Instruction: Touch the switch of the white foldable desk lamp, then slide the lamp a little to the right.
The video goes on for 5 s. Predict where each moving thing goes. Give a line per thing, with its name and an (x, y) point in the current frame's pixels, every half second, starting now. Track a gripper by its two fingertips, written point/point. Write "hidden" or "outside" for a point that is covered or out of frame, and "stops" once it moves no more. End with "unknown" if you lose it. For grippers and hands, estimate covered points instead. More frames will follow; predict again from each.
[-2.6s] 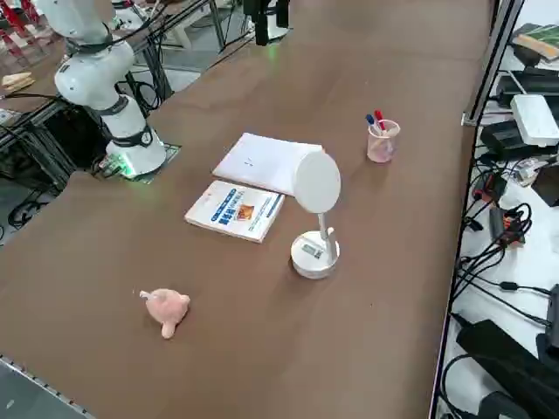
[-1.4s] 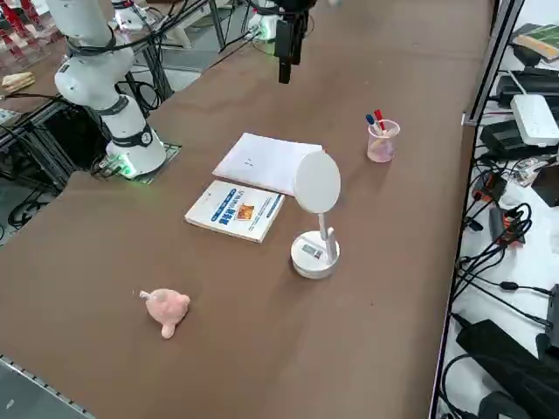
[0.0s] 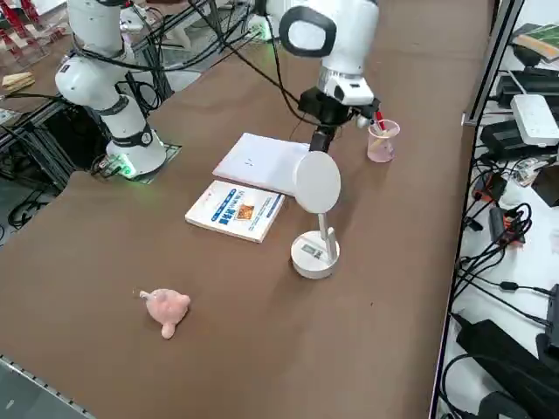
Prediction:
gripper: (311, 175)/(322, 160) (305, 193)/(317, 179) (303, 215)/(315, 200) (312, 222)/(320, 208) (317, 230)/(324, 216) (321, 235)/(327, 220) (321, 239)/(327, 224) (319, 240)/(325, 225) (318, 238)/(325, 223) (323, 234)/(327, 219) (339, 198)/(334, 188)

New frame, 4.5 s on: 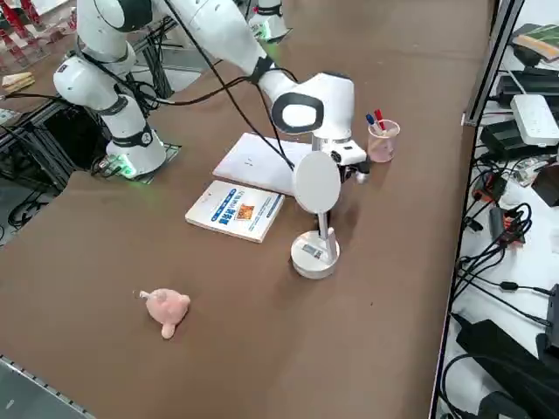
white foldable desk lamp: (316, 214) (316, 214) (316, 214) (316, 214) (316, 214) (316, 214) (316, 214) (316, 214) (315, 214) (313, 215) (303, 216)
gripper: (323, 234)/(327, 219) (339, 198)/(334, 188) (353, 196)/(331, 188) (357, 201)/(326, 194) (353, 202)/(319, 196) (350, 217)/(315, 209) (347, 226)/(313, 219) (344, 229)/(312, 222) (337, 238)/(312, 232) (329, 238)/(323, 237) (332, 236)/(326, 235)

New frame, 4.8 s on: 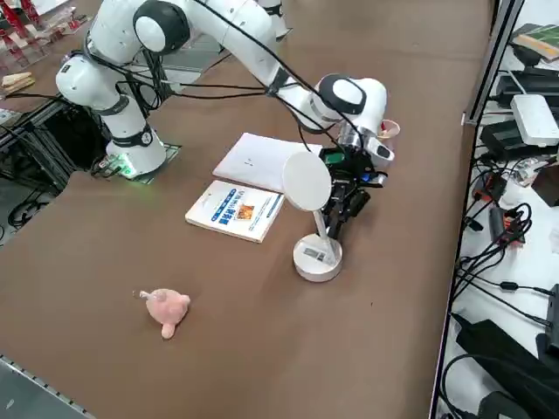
white foldable desk lamp: (313, 215) (292, 218) (272, 220) (257, 221) (256, 214) (255, 213) (252, 217) (253, 219) (254, 220) stops
gripper: (329, 238)/(324, 237) (329, 236)/(324, 234) (291, 245)/(286, 242) (267, 250)/(263, 247) (266, 243)/(263, 240) (269, 241)/(267, 238) (265, 246)/(263, 243) (265, 248)/(263, 245) (266, 250)/(262, 244) (266, 251)/(261, 243) (277, 250)/(265, 234)

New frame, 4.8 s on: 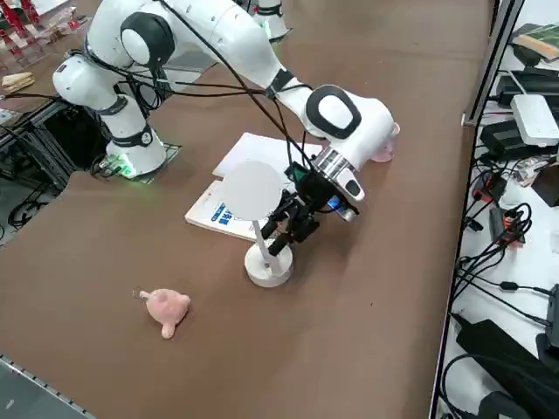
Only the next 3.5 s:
gripper: (270, 253)/(261, 239) (291, 240)/(275, 223) (334, 181)/(310, 173) (334, 97)/(315, 95) (307, 34)/(297, 30) outside outside (282, 8)/outside

